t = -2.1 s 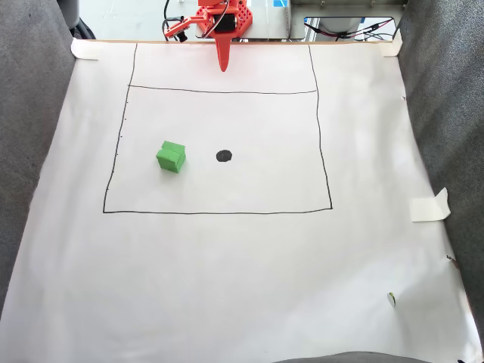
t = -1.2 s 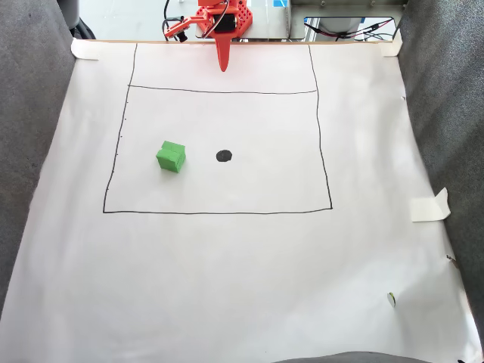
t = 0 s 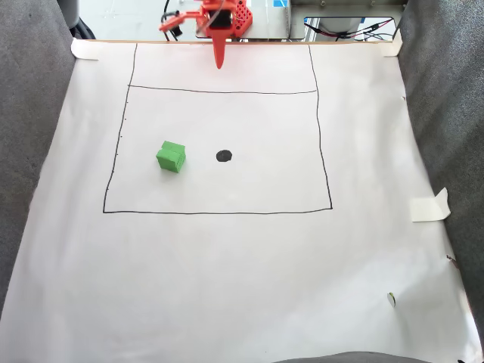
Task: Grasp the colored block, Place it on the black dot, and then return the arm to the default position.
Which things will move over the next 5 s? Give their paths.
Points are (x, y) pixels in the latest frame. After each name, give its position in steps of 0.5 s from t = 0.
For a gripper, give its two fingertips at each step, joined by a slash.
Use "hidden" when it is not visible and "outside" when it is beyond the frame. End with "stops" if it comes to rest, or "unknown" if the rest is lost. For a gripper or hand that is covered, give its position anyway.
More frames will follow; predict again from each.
gripper: (219, 69)/(219, 69) (198, 35)/(198, 35) (154, 67)/(154, 67) (169, 107)/(168, 108) (178, 129)/(178, 129) (178, 144)/(178, 144) (173, 149)/(173, 149) (176, 140)/(168, 149) (177, 134)/(161, 156) (177, 138)/(160, 162) (181, 144)/(169, 163)

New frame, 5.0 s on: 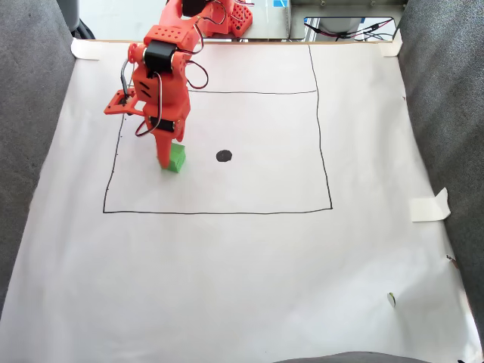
green block: (171, 157) (173, 155) (168, 149) (172, 138) (197, 135) (219, 140) (226, 144) (223, 147) stops
gripper: (181, 144)/(169, 163) (180, 148)/(174, 156) (172, 145)/(167, 152) (173, 137)/(167, 143) (206, 124)/(202, 131) (228, 127)/(226, 135) (229, 142)/(227, 150) (228, 143)/(225, 151) (223, 145)/(219, 153) (224, 145)/(221, 153) (226, 143)/(222, 158)

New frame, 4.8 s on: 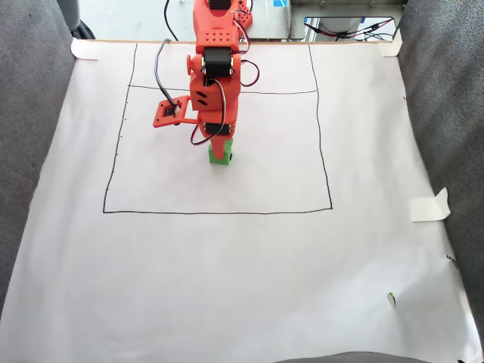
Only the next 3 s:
gripper: (225, 144)/(222, 156) (226, 138)/(219, 165) (217, 106)/(203, 137) (222, 73)/(221, 76) (222, 61)/(222, 61) (215, 65)/(215, 65) (217, 76)/(217, 76)

